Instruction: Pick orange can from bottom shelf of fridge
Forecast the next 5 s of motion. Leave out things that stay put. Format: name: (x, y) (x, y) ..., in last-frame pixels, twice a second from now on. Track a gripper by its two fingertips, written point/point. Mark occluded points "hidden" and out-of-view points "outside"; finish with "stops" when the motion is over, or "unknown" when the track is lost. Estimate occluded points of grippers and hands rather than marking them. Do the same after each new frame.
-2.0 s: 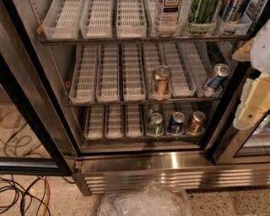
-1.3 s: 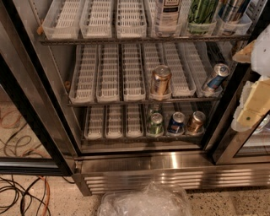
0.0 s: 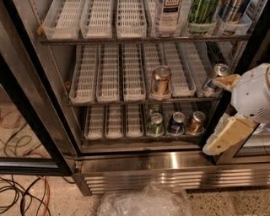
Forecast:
gripper with yellow fingers: (205, 152)/(213, 81) (201, 151)/(211, 82) (189, 149)/(208, 84) (163, 137)/(199, 88) (139, 126)/(189, 96) (128, 120)/(182, 101) (124, 119)/(179, 103) (125, 119)/(182, 103) (132, 119)/(190, 107) (145, 129)/(202, 119) (145, 147)/(202, 137)

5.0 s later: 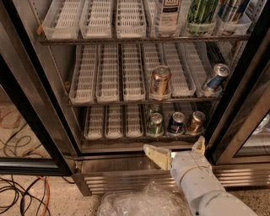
gripper with yellow fingers: (145, 147)/(202, 137) (145, 148)/(202, 140) (144, 152)/(200, 147) (146, 153)/(201, 154) (148, 156)/(201, 160) (148, 159)/(200, 164) (148, 160)/(199, 166) (152, 158)/(201, 168) (157, 153)/(207, 167) (157, 152)/(206, 166) (159, 145)/(207, 161)

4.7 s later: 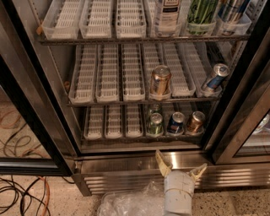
gripper with yellow fingers: (157, 151)/(206, 165) (160, 143)/(207, 159) (161, 140)/(208, 156) (163, 139)/(210, 155) (172, 138)/(217, 155) (170, 135)/(214, 150) (171, 133)/(212, 147) (176, 133)/(208, 144) (185, 134)/(200, 138) (186, 134)/(199, 138) (182, 132)/(202, 139)

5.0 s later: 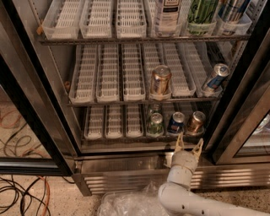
gripper with yellow fingers: (182, 132)/(202, 139) (182, 133)/(200, 138) (182, 130)/(201, 135) (183, 126)/(202, 132) (184, 122)/(203, 129) (184, 122)/(203, 128) (185, 120)/(203, 126) (186, 117)/(205, 124) stops

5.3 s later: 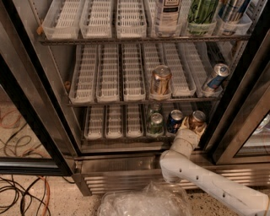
orange can: (196, 122) (196, 122) (197, 122) (197, 122) (198, 121) (198, 119) (200, 119) (201, 121) (200, 124) (193, 129) (189, 133)
gripper with yellow fingers: (187, 116)/(205, 124) (187, 116)/(206, 124) (188, 116)/(207, 124) (189, 116)/(207, 124) (189, 115)/(208, 123) (189, 113)/(209, 121) (189, 113)/(211, 121) (190, 117)/(211, 122) (189, 120)/(211, 124) (182, 126)/(206, 126) (178, 131)/(201, 130)

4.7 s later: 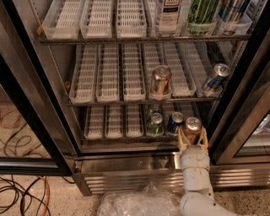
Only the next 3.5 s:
orange can: (192, 130) (188, 134) (185, 137) (182, 138) (177, 140) (169, 143) (160, 147) (155, 150)
gripper with yellow fingers: (180, 128)/(204, 127) (176, 133)/(200, 131) (173, 136)/(197, 133) (170, 139)/(195, 134) (165, 141)/(189, 134) (157, 145)/(181, 135) (148, 151)/(172, 138) (143, 154)/(166, 139)

